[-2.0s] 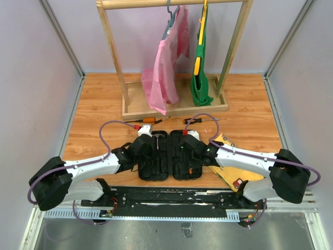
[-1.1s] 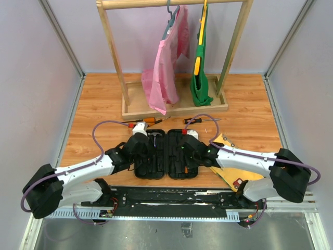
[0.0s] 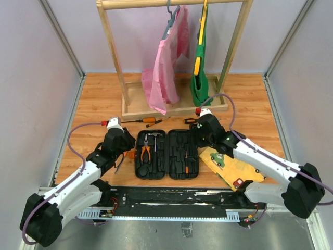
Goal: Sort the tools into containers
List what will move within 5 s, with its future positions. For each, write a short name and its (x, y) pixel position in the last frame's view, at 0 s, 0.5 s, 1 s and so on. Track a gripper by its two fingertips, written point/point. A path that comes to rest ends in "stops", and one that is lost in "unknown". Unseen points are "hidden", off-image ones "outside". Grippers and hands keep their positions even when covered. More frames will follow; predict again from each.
small orange and black screwdriver: (158, 122) (158, 122) (158, 122) (158, 122) (158, 122) (158, 122) (162, 123) (167, 124) stops
robot's left gripper: (130, 139)/(134, 138) (124, 130)/(129, 129) stops
robot's right gripper: (190, 141)/(198, 139) (168, 126)/(175, 126) (163, 116)/(168, 119) (162, 117)/(167, 120) (160, 118)/(165, 121) (160, 119)/(162, 120) (165, 122)/(166, 123) (167, 119)/(168, 119) (169, 116)/(172, 118) (167, 121)/(171, 123) (165, 124)/(170, 127)

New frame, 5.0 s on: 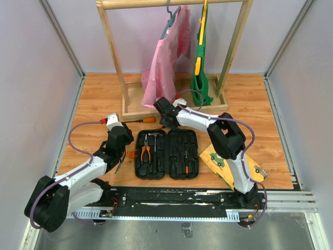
small orange and black screwdriver: (168, 124) (167, 124) (167, 125) (166, 123) (177, 118) (189, 138) (193, 151) (195, 160) (194, 162) stops
robot's left gripper: (125, 132)/(130, 130) (125, 132)/(130, 130) (125, 131)/(130, 130) (125, 132)/(130, 130) (125, 132)/(130, 130) (125, 132)/(130, 130) (130, 125)/(135, 124) (148, 127)/(152, 127) (157, 135)/(161, 136) (157, 140)/(161, 141) (160, 142)/(164, 143)
robot's right gripper: (164, 124)/(170, 127) (164, 124)/(166, 125) (165, 125)/(167, 126) (167, 121)/(168, 122) (178, 115)/(179, 116) (190, 132)/(191, 132) (194, 149)/(195, 149) (193, 158)/(195, 158) (193, 162)/(195, 161) (193, 163)/(196, 162) (194, 161)/(198, 160)

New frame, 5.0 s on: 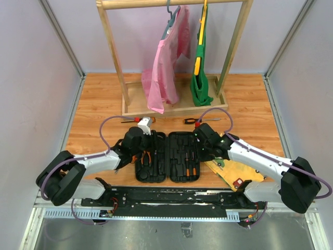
robot's right gripper: (194, 161)/(198, 160) (194, 161)/(198, 160) (194, 161)/(197, 161) (194, 162)/(195, 162) (194, 162)/(195, 162) (194, 164)/(194, 164) (193, 163)/(194, 163) (186, 141)/(196, 139) (198, 129)/(210, 132) (198, 124)/(207, 132) (193, 119)/(199, 128)

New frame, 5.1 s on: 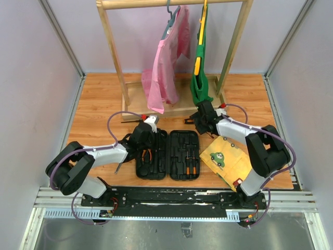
large black-handled screwdriver: (202, 120) (202, 120) (202, 121) (207, 124) (213, 120) (213, 125) (212, 128) (213, 129) (214, 130) (215, 130) (202, 136)
robot's right gripper: (191, 118)/(196, 127) (192, 117)/(196, 126) (193, 118)/(196, 124) (198, 124)/(200, 128) (206, 120)/(208, 123) (207, 129)/(208, 131) (209, 130)/(216, 134) (205, 134)/(214, 137) (208, 137)/(212, 138) (213, 136)/(218, 137) (201, 144)/(206, 144)

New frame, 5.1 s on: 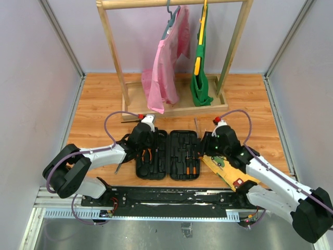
large black-handled screwdriver: (199, 137) (183, 152) (179, 155) (176, 157) (175, 158) stops
robot's left gripper: (158, 140)/(162, 140) (158, 140)/(161, 140) (158, 140)/(161, 141) (158, 140)/(161, 141) (158, 140)/(161, 141) (158, 140)/(161, 141) (157, 147)/(160, 148) (150, 147)/(156, 147) (131, 151)/(139, 149) (132, 143)/(139, 142) (136, 135)/(142, 133)
robot's right gripper: (196, 148)/(201, 148) (181, 163)/(186, 163) (176, 164)/(180, 165) (172, 166)/(177, 166) (171, 165)/(180, 167) (178, 159)/(187, 159) (180, 158)/(189, 157) (184, 160)/(194, 159) (191, 154)/(201, 154) (189, 162)/(198, 161) (188, 162)/(197, 162)

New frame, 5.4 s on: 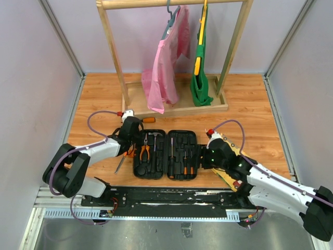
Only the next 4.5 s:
black tool case: (165, 155) (171, 160) (175, 164) stops
small orange and black screwdriver: (192, 162) (198, 164) (201, 165) stops
large black-handled screwdriver: (172, 158) (178, 162) (182, 165) stops
robot's left gripper: (137, 135)/(140, 135) (138, 145)/(139, 145) (135, 151)/(141, 148) (148, 140)/(153, 139) (167, 142)/(172, 143) (167, 144)/(173, 145) (163, 139)/(173, 139) (151, 129)/(168, 130) (148, 127)/(164, 127) (157, 133)/(170, 134)
robot's right gripper: (189, 161)/(198, 161) (191, 159)/(200, 159) (191, 159)/(201, 158) (188, 166)/(194, 164) (185, 170)/(190, 168) (184, 173)/(188, 171) (185, 171)/(190, 169) (186, 163)/(202, 156) (188, 162)/(203, 155) (185, 165)/(192, 162)

